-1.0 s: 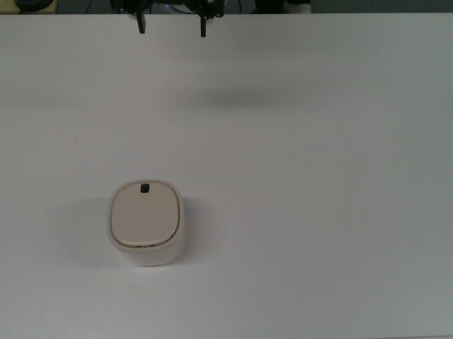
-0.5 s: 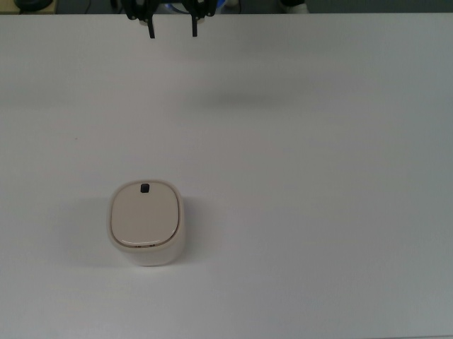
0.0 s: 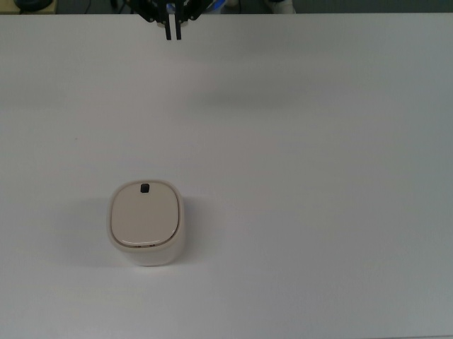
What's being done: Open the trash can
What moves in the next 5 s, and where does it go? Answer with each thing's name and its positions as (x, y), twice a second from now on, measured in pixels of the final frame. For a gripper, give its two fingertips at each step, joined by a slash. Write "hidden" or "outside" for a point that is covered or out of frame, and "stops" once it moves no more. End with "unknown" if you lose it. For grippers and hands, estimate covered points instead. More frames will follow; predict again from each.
beige trash can lid: (144, 214) (144, 214) (144, 214) (144, 214) (144, 214) (144, 214) (144, 214) (142, 213) (140, 228) stops
gripper: (169, 37)/(179, 37) (174, 49)/(175, 49) (167, 107)/(167, 107) (157, 155)/(158, 155) (147, 176)/(148, 176) (147, 189)/(148, 189) (146, 194)/(147, 194) (136, 191)/(136, 191) (144, 131)/(144, 131) (172, 63)/(173, 63) (157, 52)/(175, 53)

